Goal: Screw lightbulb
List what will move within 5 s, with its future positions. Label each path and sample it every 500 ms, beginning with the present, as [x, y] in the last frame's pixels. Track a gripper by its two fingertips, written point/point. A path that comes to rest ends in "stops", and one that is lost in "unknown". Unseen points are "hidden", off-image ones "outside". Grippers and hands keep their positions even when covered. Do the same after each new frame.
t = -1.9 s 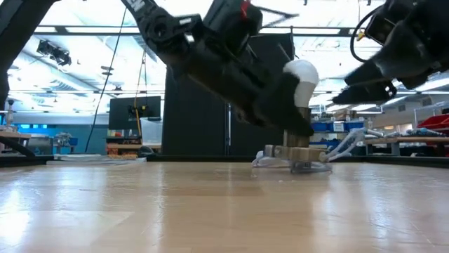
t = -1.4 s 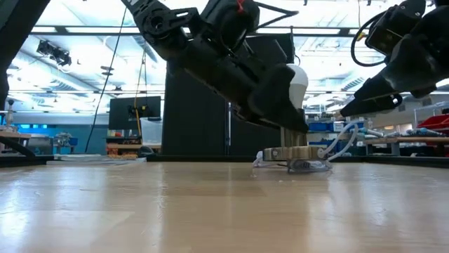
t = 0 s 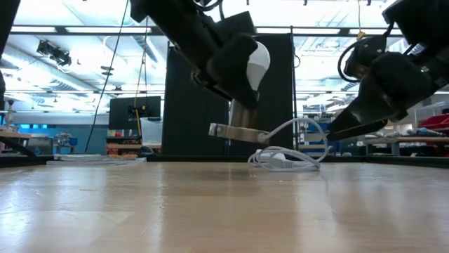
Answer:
brushed metal lamp base: [241, 122] [210, 119] [171, 97] [166, 104] [183, 134] [200, 152] stops
white light bulb: [253, 64] [215, 60] [169, 42] [162, 46] [178, 69] [202, 83] stops
coiled white power cord: [288, 153] [274, 151] [249, 147] [244, 147] [253, 150] [259, 156] stops
robot's left gripper: [245, 103]/[254, 104] [215, 100]/[224, 99] [177, 82]/[182, 78] [159, 80]/[164, 74] [190, 113]/[198, 108] [206, 134]/[217, 132] [201, 118]/[212, 118] [178, 130]/[185, 133] [184, 128]/[188, 128] [194, 131]/[199, 133] [200, 138]/[209, 138]
robot's right gripper: [329, 129]/[327, 138] [328, 121]/[325, 134] [288, 130]/[292, 142] [263, 104]/[267, 117] [282, 109]/[282, 120] [286, 105]/[286, 115] [291, 106]/[289, 116] [289, 102]/[287, 113] [268, 38]/[268, 67] [229, 77]/[236, 97] [216, 91]/[226, 108]

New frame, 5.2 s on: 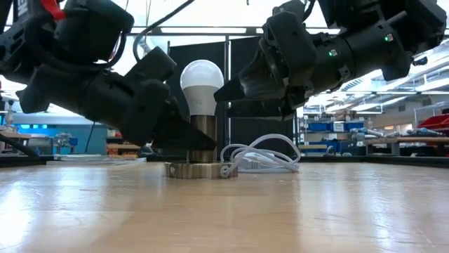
white light bulb: [202, 86] [202, 86] [201, 86] [201, 86] [201, 86] [201, 86] [201, 86] [203, 85] [205, 83] [210, 80] [207, 82]
robot's right gripper: [218, 96]/[228, 112] [217, 93]/[226, 110] [213, 93]/[226, 109] [212, 103]/[226, 117] [196, 94]/[214, 106] [190, 98]/[207, 109] [190, 99]/[205, 109] [191, 102]/[200, 108] [193, 104]/[197, 113] [212, 98]/[203, 108] [211, 103]/[201, 112]

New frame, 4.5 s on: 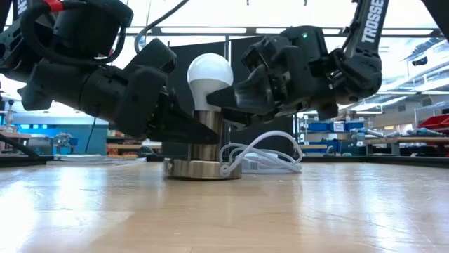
white light bulb: [210, 80] [207, 82] [203, 84] stops
robot's right gripper: [212, 98]/[203, 108] [211, 103]/[201, 112] [217, 114]/[218, 121] [189, 100]/[208, 113] [188, 99]/[209, 108] [189, 102]/[204, 108] [189, 101]/[196, 109] [203, 97]/[195, 106] [208, 90]/[196, 107] [225, 80]/[234, 95] [190, 90]/[212, 106]

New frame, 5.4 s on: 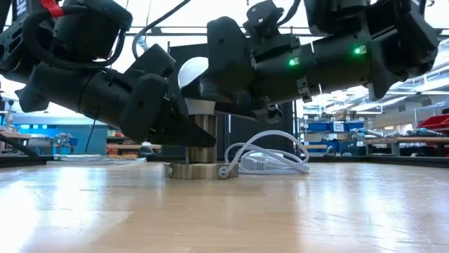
white light bulb: [200, 84] [201, 82] [203, 81] [204, 79] [208, 77] [203, 72] [202, 74] stops
robot's left gripper: [209, 142]/[215, 142] [209, 143]/[215, 143] [209, 143]/[215, 143] [211, 142]/[216, 142] [212, 140]/[216, 140] [217, 135]/[219, 135] [216, 137]/[218, 137] [215, 138]/[218, 137] [214, 139]/[218, 138] [214, 128]/[221, 124] [212, 111]/[216, 106]
robot's right gripper: [186, 93]/[204, 104] [189, 97]/[203, 105] [189, 101]/[194, 110] [203, 97]/[196, 106] [209, 92]/[198, 102] [210, 87]/[193, 98] [206, 86]/[191, 103] [216, 71]/[215, 84] [222, 55]/[224, 71] [227, 60]/[229, 76] [239, 83]/[240, 96]

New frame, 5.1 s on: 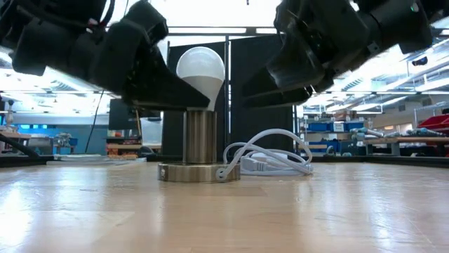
brushed metal lamp base: [199, 151] [199, 151] [194, 151] [190, 151] stops
white light bulb: [201, 77] [203, 75] [197, 72] [194, 74] [192, 73] [189, 73] [187, 72] [188, 69] [192, 68] [196, 71] [197, 73]
coiled white power cord: [267, 157] [267, 158] [267, 158] [266, 159] [266, 158] [257, 157] stops
robot's left gripper: [207, 106]/[210, 100] [208, 97]/[208, 91] [209, 95]/[207, 90] [208, 97]/[206, 93] [208, 96]/[205, 91] [208, 96]/[205, 91] [208, 97]/[205, 91] [195, 89]/[183, 80] [200, 85]/[189, 77] [202, 93]/[199, 84] [195, 93]/[198, 83]
robot's right gripper: [244, 92]/[245, 104] [223, 129]/[229, 135] [196, 132]/[205, 138] [197, 135]/[203, 139] [194, 133]/[203, 141] [174, 142]/[188, 148] [176, 140]/[184, 143] [178, 141]/[185, 144] stops

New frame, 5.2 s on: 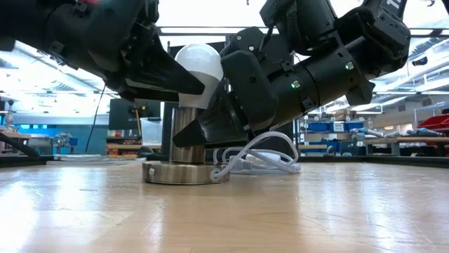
brushed metal lamp base: [187, 151] [187, 150] [186, 148] [186, 149] [187, 151] [190, 151] [199, 151] [207, 151] [209, 151] [214, 151] [221, 151]
white light bulb: [197, 74] [197, 75] [198, 76] [196, 76] [192, 75] [194, 76] [200, 83] [207, 86] [210, 86] [216, 86] [223, 86]
coiled white power cord: [257, 157] [256, 157] [256, 156] [256, 156] [257, 157] [260, 157] [266, 157] [275, 157] [278, 157] [280, 157] [282, 157]
robot's left gripper: [199, 95]/[207, 86] [197, 91]/[210, 81] [197, 94]/[215, 86] [196, 97]/[216, 91] [185, 86]/[201, 80] [147, 95]/[157, 89] [160, 125]/[172, 119] [178, 127]/[190, 121] [200, 140]/[217, 139] [219, 133]/[232, 135] [225, 133]/[236, 134]
robot's right gripper: [180, 144]/[189, 147] [179, 142]/[189, 146] [181, 145]/[189, 148] [180, 145]/[188, 148] [181, 147]/[189, 149] [182, 147]/[190, 149] [207, 165]/[216, 163] [218, 149]/[225, 147] [250, 117]/[252, 119] [282, 107]/[282, 106] [281, 106]/[282, 105]

